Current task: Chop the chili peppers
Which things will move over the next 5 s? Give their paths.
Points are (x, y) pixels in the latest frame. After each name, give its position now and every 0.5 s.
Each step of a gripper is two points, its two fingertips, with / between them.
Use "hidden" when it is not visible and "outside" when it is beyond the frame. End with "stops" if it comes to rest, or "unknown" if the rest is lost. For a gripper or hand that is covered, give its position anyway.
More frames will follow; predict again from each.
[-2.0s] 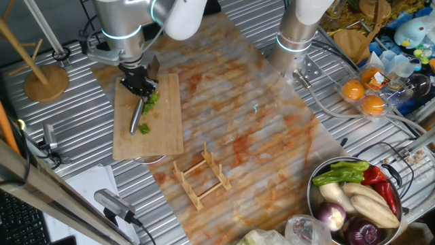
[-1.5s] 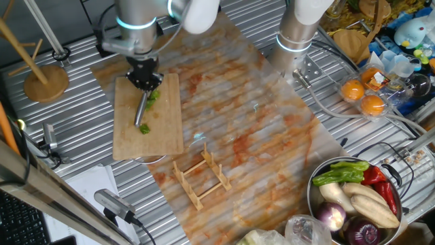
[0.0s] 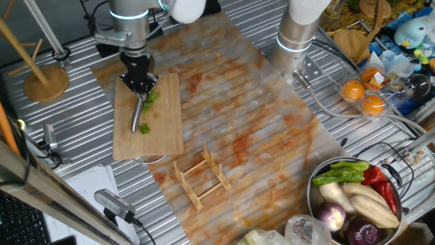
gripper: (143, 100)/(143, 100) (143, 100)/(143, 100) (144, 99)/(144, 99) (147, 97)/(142, 97) (149, 93)/(144, 92) (150, 88)/(145, 87) (148, 90)/(143, 90) stops

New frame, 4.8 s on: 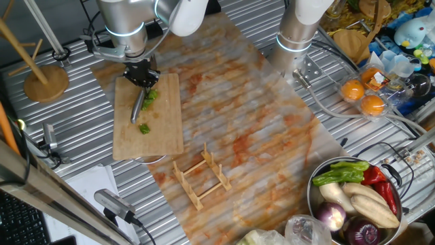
steel cleaver: (147, 82) (147, 82) (145, 80) (144, 82) (145, 85) (146, 88) (145, 93) (145, 97) (148, 93) (148, 92) (146, 97)
gripper: (147, 90)/(146, 90) (147, 90)/(146, 90) (145, 86)/(145, 86) (144, 89)/(144, 89) (145, 94)/(145, 94) (146, 97)/(146, 97) (145, 101)/(145, 101) (145, 106)/(145, 106) (149, 101)/(149, 101) (149, 101)/(149, 101) (146, 106)/(146, 106)

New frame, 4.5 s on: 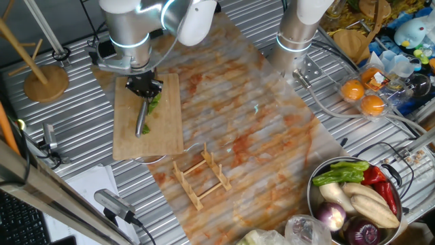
steel cleaver: (148, 92) (146, 97) (145, 96) (144, 98) (143, 102) (142, 104) (144, 99) (145, 95) (146, 92) (147, 88) (147, 87)
cut green chili pepper: (151, 103) (150, 106) (149, 106) (148, 107) (147, 110) (146, 112) (148, 109) (149, 105) (149, 104) (150, 101) (151, 100)
gripper: (149, 100)/(149, 100) (147, 106)/(146, 106) (144, 106)/(144, 106) (149, 99)/(148, 99) (145, 105)/(145, 105) (141, 114)/(141, 114) (144, 108)/(144, 108) (146, 105)/(145, 105) (146, 104)/(146, 104) (148, 97)/(147, 97) (149, 94)/(149, 94)

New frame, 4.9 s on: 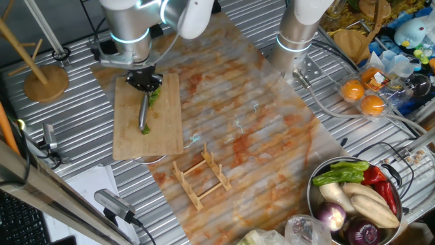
steel cleaver: (148, 86) (146, 90) (144, 95) (144, 95) (145, 92) (145, 95) (145, 96) (145, 96) (144, 96) (145, 96) (145, 91)
gripper: (149, 94)/(149, 94) (147, 98)/(147, 98) (144, 106)/(144, 106) (145, 106)/(145, 106) (146, 104)/(146, 104) (146, 106)/(146, 106) (146, 105)/(146, 105) (146, 104)/(146, 104) (147, 104)/(144, 104) (146, 103)/(145, 103) (147, 97)/(146, 97)

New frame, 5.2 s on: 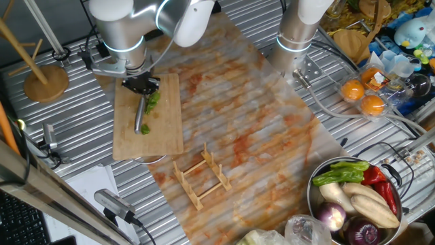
steel cleaver: (145, 88) (146, 87) (146, 87) (145, 90) (142, 95) (142, 97) (146, 89) (145, 87) (145, 85) (144, 84) (140, 82)
cut green chili pepper: (150, 103) (150, 102) (150, 103) (148, 105) (146, 110) (145, 112) (148, 105) stops
gripper: (146, 96)/(146, 96) (147, 94)/(146, 94) (148, 95)/(148, 95) (146, 98)/(146, 98) (144, 105)/(143, 105) (142, 108)/(141, 108) (147, 97)/(147, 97) (148, 94)/(147, 94) (147, 93)/(147, 93) (145, 91)/(144, 91) (139, 92)/(139, 92)

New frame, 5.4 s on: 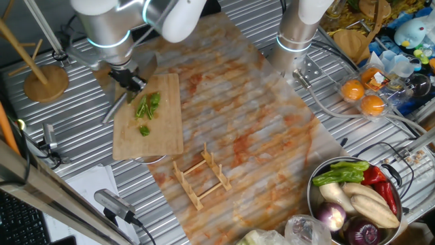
steel cleaver: (137, 80) (133, 84) (127, 92) (129, 98) (131, 104) (133, 104) (136, 103) (139, 103) (139, 103) (145, 103) (147, 105)
gripper: (131, 93)/(131, 93) (124, 96)/(124, 96) (121, 99)/(121, 99) (123, 102)/(123, 102) (125, 108)/(125, 108) (129, 106)/(129, 106) (130, 106)/(130, 106) (132, 108)/(132, 108) (133, 108)/(133, 108) (141, 108)/(141, 108) (142, 109)/(142, 109)

